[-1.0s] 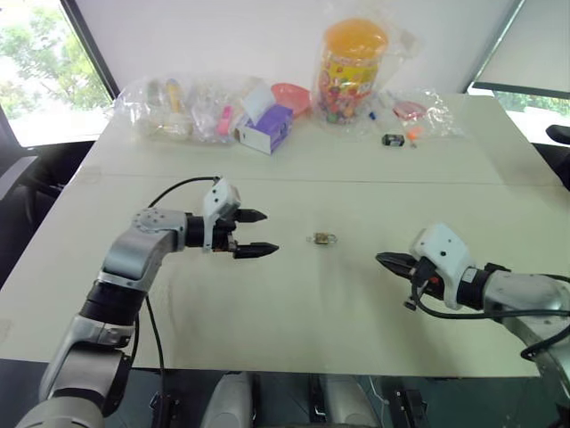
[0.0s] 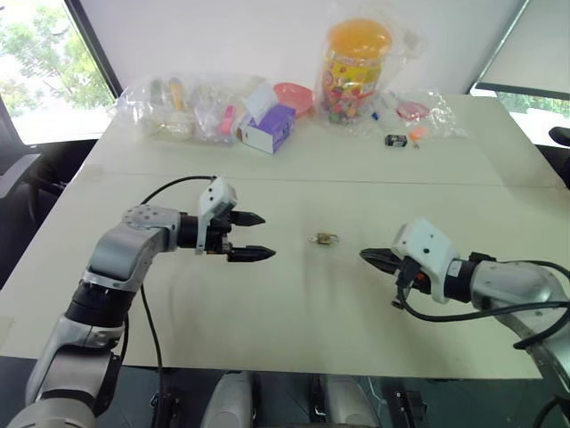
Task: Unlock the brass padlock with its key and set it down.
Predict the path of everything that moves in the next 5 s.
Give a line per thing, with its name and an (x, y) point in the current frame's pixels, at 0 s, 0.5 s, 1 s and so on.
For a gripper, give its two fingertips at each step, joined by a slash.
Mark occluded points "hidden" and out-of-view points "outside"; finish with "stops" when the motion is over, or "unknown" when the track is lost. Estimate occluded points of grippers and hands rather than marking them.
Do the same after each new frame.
brass padlock: (327, 239) (324, 239) (322, 238) (317, 237) (320, 237) (326, 235) (318, 226) stops
small silver key: (313, 239) (311, 239) (309, 238) (304, 238) (307, 237) (313, 235) (302, 226) stops
left gripper: (265, 221)/(276, 252) (269, 221)/(280, 253) (268, 223)/(280, 255) (268, 221)/(281, 253) (268, 220)/(281, 253) (280, 213)/(293, 241) (306, 209)/(314, 233) (306, 215)/(312, 228) (305, 218)/(309, 226) (304, 221)/(306, 225) (305, 223)/(308, 227)
right gripper: (362, 251)/(359, 254) (356, 244)/(352, 253) (342, 226)/(332, 249) (327, 218)/(316, 247) (314, 230)/(310, 243) (318, 227)/(316, 242) (305, 215)/(310, 235) (306, 214)/(307, 233) stops

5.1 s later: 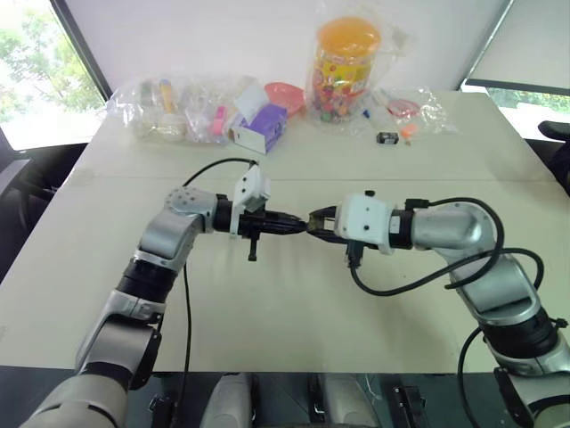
brass padlock: (321, 224) (316, 228) (316, 227) (315, 226) (314, 227) (310, 224) (308, 217) (309, 217) (313, 217) (327, 221) (338, 234)
small silver key: (305, 226) (300, 229) (300, 228) (299, 226) (297, 227) (293, 222) (292, 215) (293, 215) (296, 213) (312, 217) (325, 231)
left gripper: (305, 224)/(308, 227) (299, 206)/(305, 220) (305, 215)/(315, 228) (312, 219)/(318, 225) (310, 220)/(316, 224) (306, 218)/(310, 221) (305, 210)/(308, 213) (307, 209)/(310, 213) (311, 207)/(314, 210) (324, 211)/(327, 214) (337, 225)/(339, 227)
right gripper: (309, 214)/(306, 231) (304, 218)/(304, 237) (304, 217)/(304, 235) (304, 217)/(303, 235) (305, 210)/(303, 236) (313, 200)/(311, 231) (319, 214)/(317, 219) (319, 213)/(317, 217) (327, 225)/(326, 229) (355, 254)/(353, 257) (355, 248)/(353, 251)

